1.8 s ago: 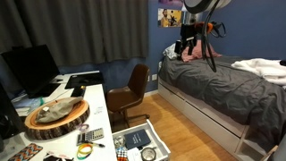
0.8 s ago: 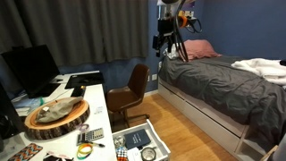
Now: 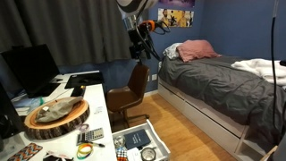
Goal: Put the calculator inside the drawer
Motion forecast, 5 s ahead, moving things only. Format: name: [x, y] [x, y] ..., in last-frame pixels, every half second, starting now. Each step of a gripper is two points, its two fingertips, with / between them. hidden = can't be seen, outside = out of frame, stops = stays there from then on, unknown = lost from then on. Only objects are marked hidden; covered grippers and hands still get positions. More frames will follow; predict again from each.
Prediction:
gripper: [150, 59]/[141, 65] [150, 58]/[142, 64] [137, 65]/[133, 74] [118, 72]/[117, 82] [111, 76]/[111, 85] [108, 83]/[108, 91] [103, 88]/[103, 96] [94, 100]/[93, 109] [92, 110]/[92, 119] [91, 118]/[91, 128] [94, 121]/[95, 131]

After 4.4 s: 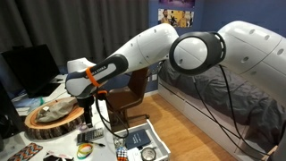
gripper: [92, 116]/[91, 126] [94, 121]/[94, 131] [94, 121]/[95, 131] [95, 124]/[96, 134] [95, 128]/[97, 138] [96, 129]/[98, 139] [98, 128]/[99, 136] [97, 128]/[99, 137] [94, 130]/[95, 140] [95, 131]/[94, 142] [98, 133]/[97, 146]

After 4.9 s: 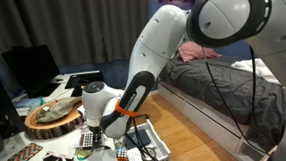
grey calculator: [89, 140] [89, 140] [89, 140] [89, 140] [97, 130] [113, 117] [129, 113] [136, 118] [137, 123] [137, 125] [139, 129]
gripper: [98, 133]/[97, 145] [98, 133]/[98, 146] [98, 133]/[98, 146] [98, 133]/[98, 146] [100, 118]/[99, 130] [118, 107]/[118, 117] [136, 108]/[139, 117] [143, 112]/[146, 120] [140, 119]/[142, 127] [142, 120]/[144, 128] [142, 124]/[146, 131]

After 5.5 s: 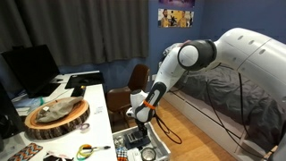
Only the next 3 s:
gripper: [141, 130]/[145, 137] [141, 132]/[144, 139] [140, 133]/[144, 140] [134, 126]/[138, 135] [137, 117]/[137, 125] [140, 116]/[135, 123] [143, 115]/[137, 121]

